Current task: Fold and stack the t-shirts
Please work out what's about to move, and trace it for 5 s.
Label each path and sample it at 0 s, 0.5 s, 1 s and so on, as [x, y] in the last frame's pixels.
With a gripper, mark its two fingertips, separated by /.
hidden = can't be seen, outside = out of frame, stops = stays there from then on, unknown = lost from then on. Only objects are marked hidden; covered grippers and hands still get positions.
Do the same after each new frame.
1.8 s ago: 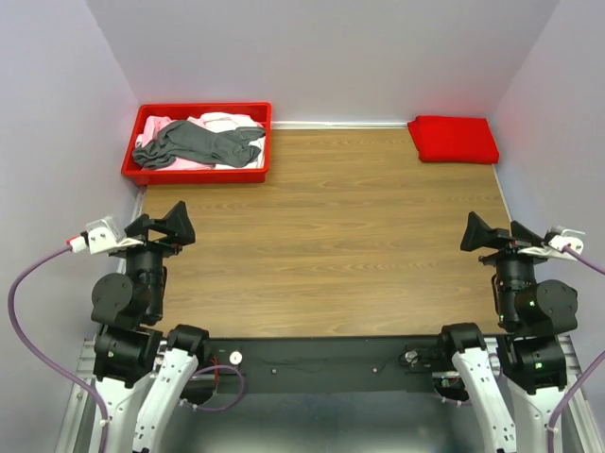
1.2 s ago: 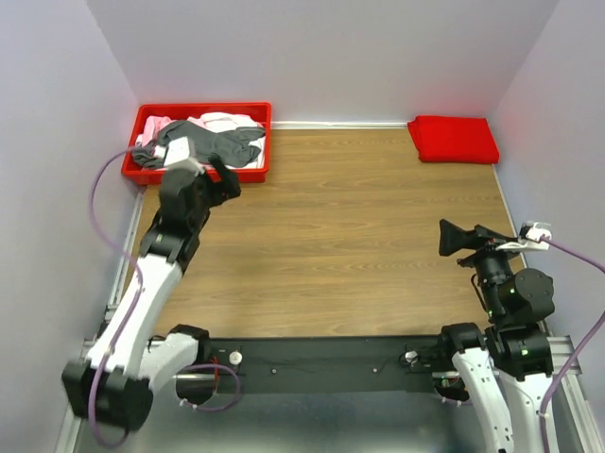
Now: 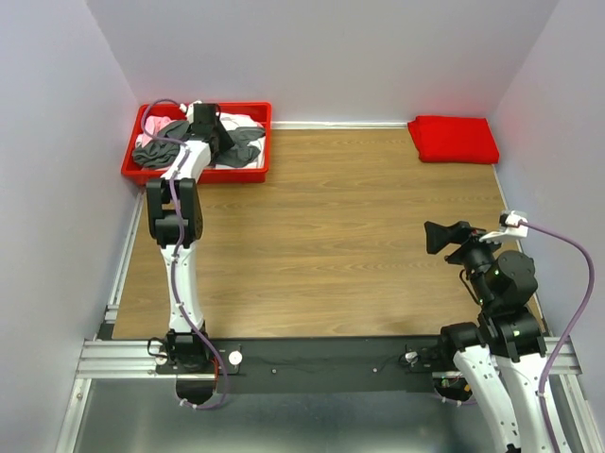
dark grey t-shirt: [199, 144] [198, 147] [209, 120] [295, 126] [370, 176] [379, 257] [363, 276] [363, 276] [354, 236] [349, 228] [348, 226]
robot's left gripper: [211, 154]/[225, 146] [211, 155]/[211, 155] [171, 86]/[171, 86] [260, 76]/[260, 76] [350, 97]/[350, 97] [265, 223]/[284, 227] [292, 252]/[305, 255] [310, 263]/[313, 263] [293, 235]/[295, 235] [279, 209]/[295, 209] [208, 215]/[233, 209]
robot's right gripper: [428, 221]/[457, 227] [427, 221]/[456, 227] [426, 221]/[455, 227] [429, 212]/[458, 218] [447, 200]/[479, 207] [430, 206]/[459, 211] [388, 257]/[410, 269] [389, 275]/[401, 283] [385, 227]/[395, 233] [379, 197]/[398, 202] [302, 271]/[314, 260]

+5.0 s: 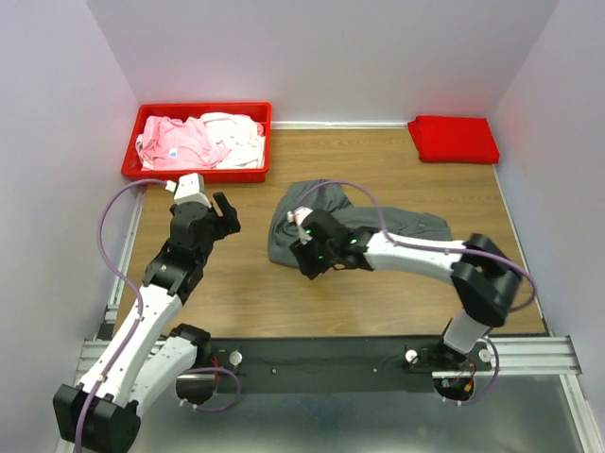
robot's left gripper: [208, 215]/[233, 209] [196, 214]/[223, 206] [197, 212]/[224, 205] [202, 212]/[229, 206] [240, 235]/[262, 232] [262, 275]/[284, 275] [273, 276]/[289, 275] [274, 282]/[288, 281] [279, 282]/[287, 282] [284, 281]/[284, 281] [262, 252]/[262, 252]
robot's right gripper: [302, 271]/[314, 260] [284, 266]/[292, 257] [289, 246]/[289, 246] [284, 257]/[294, 248] [303, 246]/[311, 241] [341, 234]/[359, 229] [364, 226]/[396, 223] [366, 229]/[399, 226] [367, 228]/[400, 226] [369, 228]/[402, 226] [401, 219]/[431, 227]

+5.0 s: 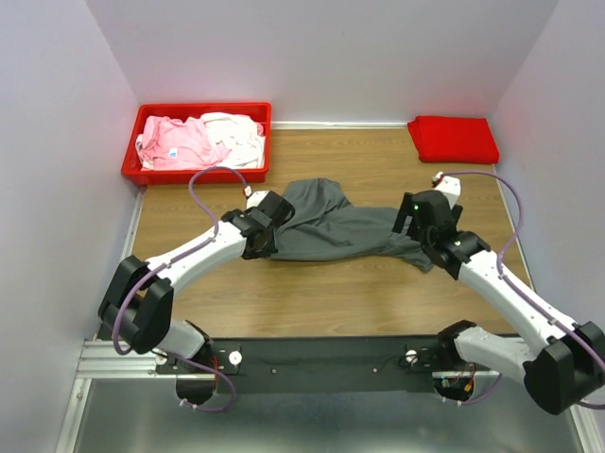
dark grey t-shirt: [349, 226] [349, 226] [349, 226] [359, 219] [359, 168] [365, 172] [359, 247] [348, 271] [338, 275] [337, 265] [336, 268]
robot's left gripper: [262, 252]/[262, 252] [263, 250]/[263, 250] [263, 249]/[263, 249] [257, 232]/[257, 232] [236, 114]/[236, 114] [161, 125]/[161, 125] [213, 148]/[213, 148] [250, 202]/[250, 202] [252, 186]/[252, 186] stops
robot's right gripper: [401, 219]/[432, 227] [427, 226]/[446, 237] [425, 222]/[437, 229] [433, 210]/[433, 210] [483, 108]/[483, 108] outside [512, 118]/[512, 118] [426, 200]/[426, 200] [422, 186]/[422, 186] [423, 176]/[423, 176] [434, 183]/[434, 183]

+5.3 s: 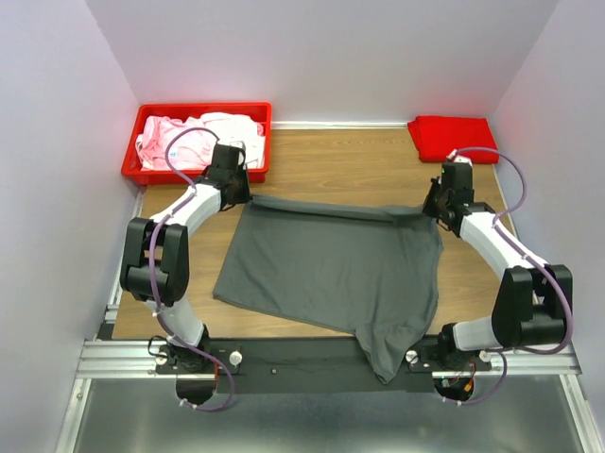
robot's left gripper: [246, 197]/[246, 197] [247, 202]/[247, 202] [249, 210]/[249, 210] [248, 219]/[251, 218] [237, 199]/[251, 198] [254, 210]/[261, 210] [243, 227]/[250, 227] [249, 203]/[257, 203] [257, 214]/[263, 214] stops
robot's right gripper: [428, 206]/[428, 206] [433, 221]/[433, 221] [428, 246]/[428, 246] [414, 266]/[419, 270] [436, 227]/[445, 236] [441, 229]/[445, 236] [437, 232]/[440, 239] [435, 233]/[438, 239] [436, 236]/[436, 237] [456, 226]/[456, 226] [455, 243]/[455, 243]

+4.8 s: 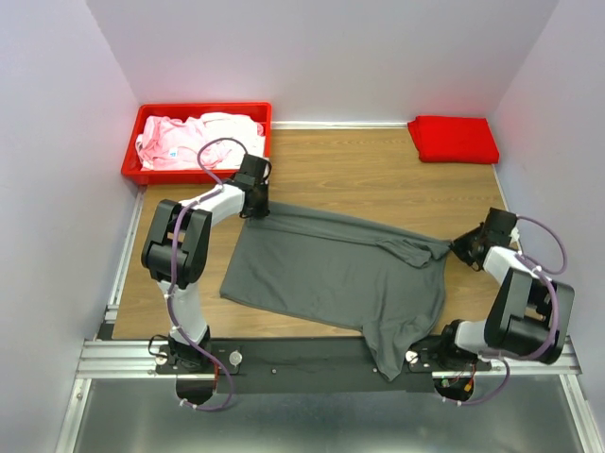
dark grey t-shirt: [339, 277] [338, 273] [337, 271] [337, 271] [339, 264] [343, 257] [347, 250] stops
robot's left gripper: [258, 213]/[264, 213] [257, 210]/[269, 210] [253, 211]/[270, 211] [253, 212]/[269, 212] [253, 207]/[270, 206] [248, 196]/[270, 195] [218, 202]/[247, 201] [206, 203]/[236, 201] stops
robot's right gripper: [452, 246]/[452, 246] [459, 231]/[459, 231] [450, 202]/[457, 210] [430, 236]/[431, 236] [432, 203]/[432, 204] [428, 184]/[435, 189] [396, 208]/[411, 214] [390, 199]/[409, 204] [384, 203]/[402, 207] [387, 214]/[398, 217] [388, 226]/[399, 229]

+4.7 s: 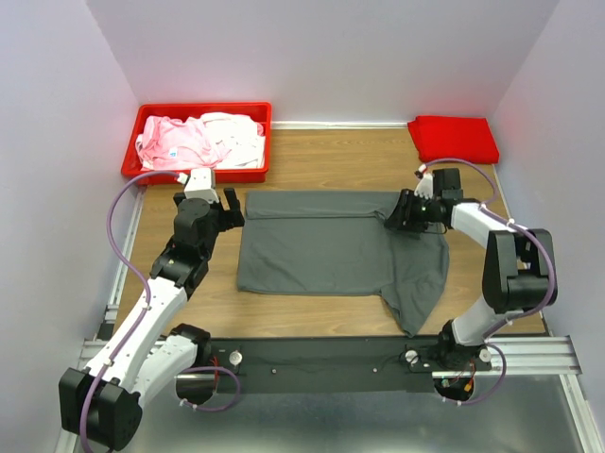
robot's left gripper: [207, 203]/[237, 201] [208, 203]/[237, 200] [208, 203]/[237, 200] [208, 203]/[238, 201] [208, 203]/[238, 201] [209, 203]/[238, 201] [209, 203]/[238, 201] [209, 203]/[238, 201] [209, 203]/[238, 201] [210, 204]/[240, 202] [241, 209]/[258, 208]
robot's right gripper: [385, 224]/[396, 227] [394, 200]/[405, 203] [376, 217]/[385, 220] [374, 231]/[384, 234] [406, 232]/[411, 235] [411, 236]/[418, 241] [408, 244]/[415, 249] [411, 246]/[411, 246] [412, 246]/[412, 246] [410, 243]/[418, 249] [433, 202]/[440, 208]

